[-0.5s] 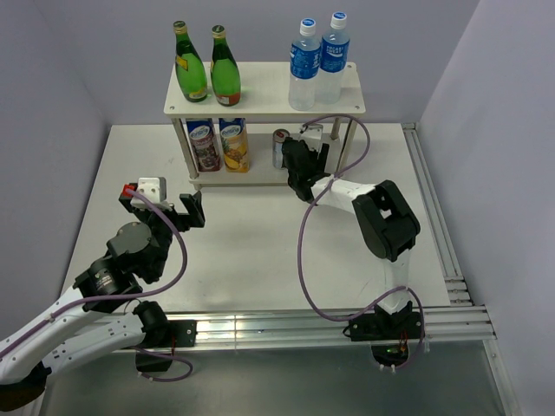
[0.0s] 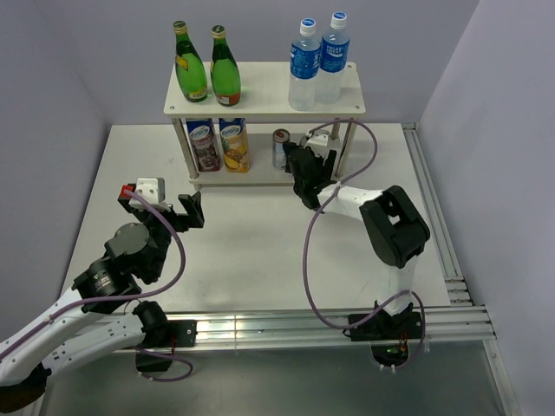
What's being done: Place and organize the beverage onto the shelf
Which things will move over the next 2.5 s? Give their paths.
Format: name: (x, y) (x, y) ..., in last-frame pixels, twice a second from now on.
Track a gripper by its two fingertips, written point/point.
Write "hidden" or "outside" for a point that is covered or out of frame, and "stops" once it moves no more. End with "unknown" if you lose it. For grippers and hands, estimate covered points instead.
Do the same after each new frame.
robot's left gripper: (162, 190)/(199, 191) (161, 190)/(198, 191) (168, 187)/(205, 188) (175, 168)/(214, 168) (167, 165)/(206, 164) (167, 167)/(206, 166)
robot's right gripper: (297, 158)/(323, 163) (294, 165)/(321, 170) (284, 187)/(317, 185) (372, 184)/(402, 186) (368, 191)/(400, 190) (366, 190)/(398, 189)

